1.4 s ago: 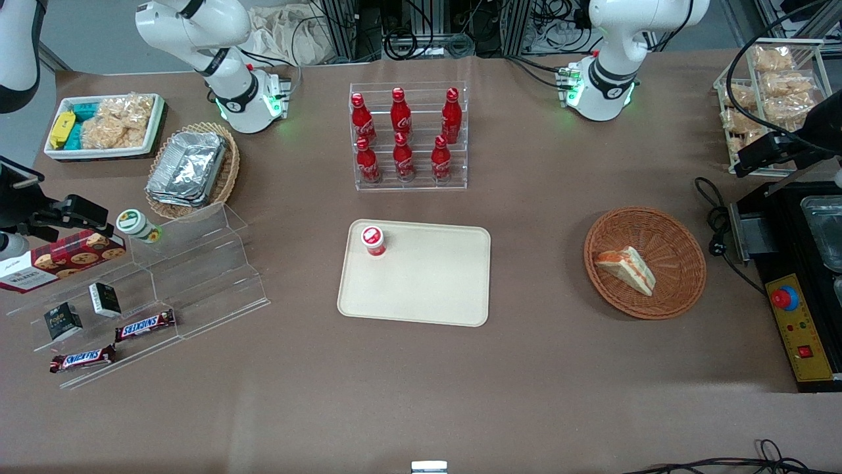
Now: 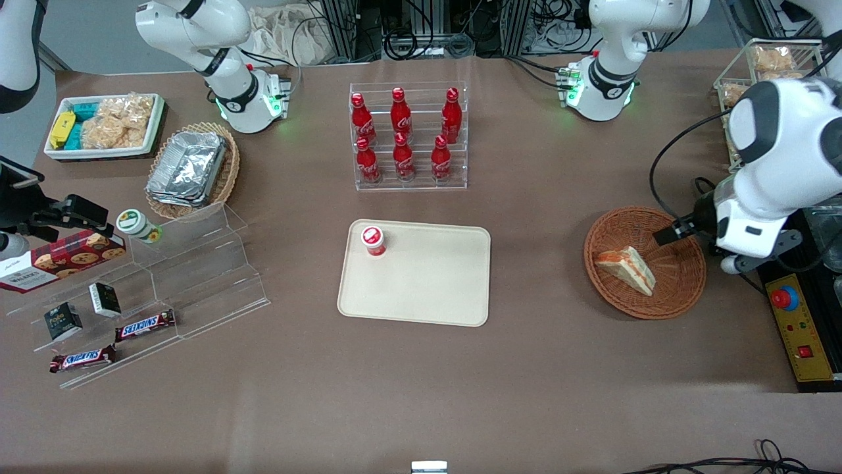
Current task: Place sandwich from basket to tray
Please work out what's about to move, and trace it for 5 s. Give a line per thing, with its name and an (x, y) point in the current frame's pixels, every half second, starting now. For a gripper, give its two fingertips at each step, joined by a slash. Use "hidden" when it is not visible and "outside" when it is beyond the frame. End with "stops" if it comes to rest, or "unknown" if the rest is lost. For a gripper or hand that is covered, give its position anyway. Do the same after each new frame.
wrapped triangular sandwich: (628, 270) (628, 270) (628, 270) (628, 270) (632, 272) (639, 262) (636, 221) (634, 181) (533, 193) (493, 257) (459, 277)
gripper: (661, 246)/(696, 227) (631, 267)/(659, 245) (624, 275)/(648, 253) (620, 281)/(641, 259) (629, 277)/(635, 270) (654, 271)/(659, 265) (678, 222)/(685, 217) (630, 179)/(640, 175) (523, 179)/(533, 176) (477, 247)/(486, 244) (450, 268)/(457, 265)

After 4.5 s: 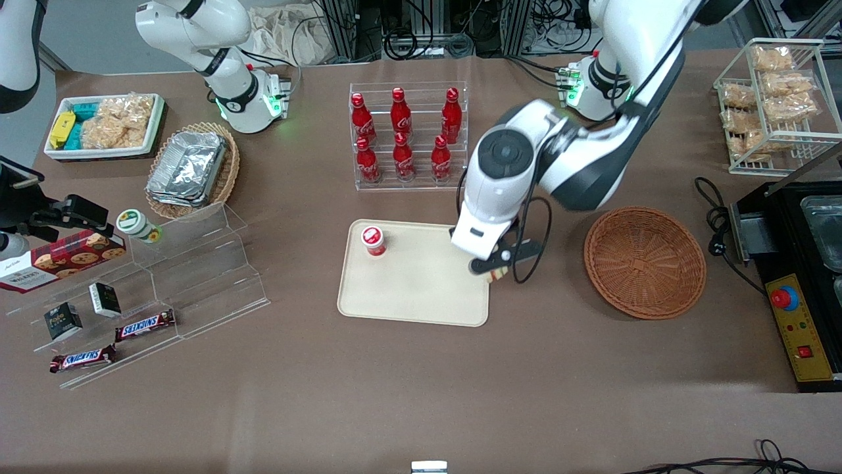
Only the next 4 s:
wrapped triangular sandwich: (491, 261) (457, 277) hidden hidden (457, 276) stops
gripper: (476, 249)/(484, 247) (450, 268)/(457, 266) (452, 277)/(460, 274) (440, 283)/(468, 272) (463, 290)/(497, 268) (525, 278)/(558, 248) (587, 259)/(625, 230) (671, 239)/(717, 219) (725, 207)/(778, 195)

